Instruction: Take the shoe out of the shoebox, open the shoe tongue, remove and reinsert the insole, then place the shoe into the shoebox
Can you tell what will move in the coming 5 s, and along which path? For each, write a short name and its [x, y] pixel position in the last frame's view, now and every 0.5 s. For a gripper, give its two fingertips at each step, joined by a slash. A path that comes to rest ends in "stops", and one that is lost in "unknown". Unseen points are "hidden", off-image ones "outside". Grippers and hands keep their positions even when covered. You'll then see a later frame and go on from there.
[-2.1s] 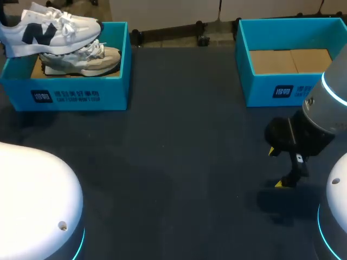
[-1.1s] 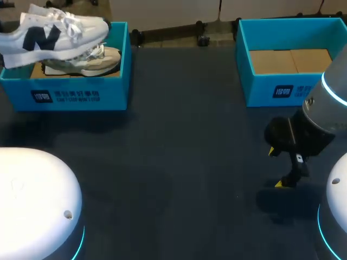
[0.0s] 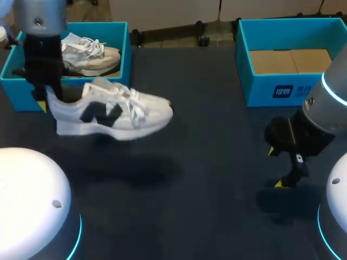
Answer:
white sneaker with black logo: [110, 111] [118, 119] [139, 138] [168, 161] [185, 171] [191, 187] [190, 194] stops
robot's left gripper: [53, 109]/[47, 109] [59, 113]/[53, 113] [84, 133]/[78, 133] [114, 156]/[108, 156] [132, 165]/[127, 165] [138, 174]/[133, 174] [137, 178]/[132, 178] [139, 180]/[134, 179] [155, 178]/[134, 176] [152, 161]/[119, 166] [135, 156]/[102, 168]

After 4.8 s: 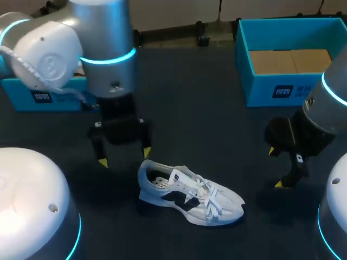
robot's left gripper: [142, 156]/[109, 165] [126, 164]/[94, 181] [117, 158]/[91, 181] [98, 147]/[82, 175] [95, 150]/[84, 179] [95, 153]/[86, 181] [102, 163]/[97, 189] [113, 161]/[105, 185] [134, 157]/[123, 179] [146, 163]/[133, 185] [154, 167]/[141, 188]

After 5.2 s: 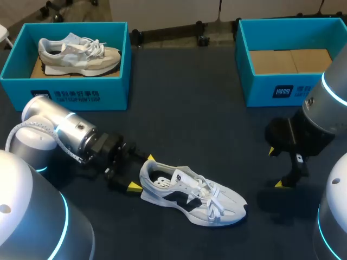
white sneaker with black logo: [192, 196] [192, 196] [192, 196] [192, 196] [193, 196] [193, 195] [192, 195] [190, 194] [186, 189] [182, 185] [183, 183]
robot's left gripper: [156, 168]/[142, 189] [152, 169]/[139, 190] [155, 170]/[142, 192] [160, 172]/[147, 194] [167, 175]/[154, 196] [168, 177]/[156, 199] [166, 177]/[155, 200] [166, 177]/[156, 200] [162, 175]/[154, 197] [151, 174]/[147, 196] [153, 173]/[151, 196]

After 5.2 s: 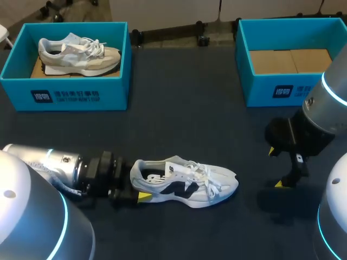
robot's right gripper: [279, 186]/[273, 157] [279, 186]/[273, 157] [279, 186]/[273, 157] [279, 186]/[273, 157] [250, 183]/[260, 158] [236, 180]/[261, 163] [209, 175]/[244, 171] [197, 172]/[233, 177] [179, 174]/[213, 177] [163, 167]/[196, 165] [155, 169]/[186, 164]

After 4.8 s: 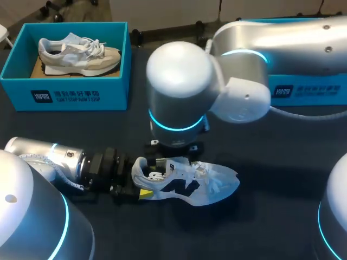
robot's right gripper: [157, 166]/[188, 163] [154, 173]/[184, 166] [164, 175]/[192, 165] [175, 176]/[200, 163] [178, 174]/[203, 161] [182, 170]/[208, 160] [182, 170]/[195, 166] [192, 167]/[198, 166] [208, 164]/[209, 164] [216, 164]/[217, 165] [221, 168]/[222, 168]

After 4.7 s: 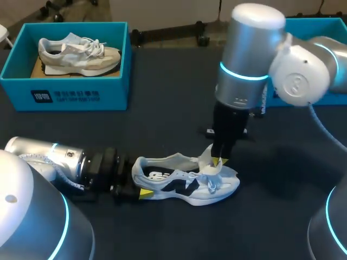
robot's right gripper: [216, 165]/[217, 165] [222, 170]/[223, 171] [224, 172]/[230, 174] [215, 162]/[243, 167] [205, 160]/[226, 156] [198, 163]/[198, 163] [190, 164]/[190, 164] [175, 173]/[175, 173] [163, 175]/[163, 175] [155, 176]/[155, 176] [161, 174]/[161, 174]

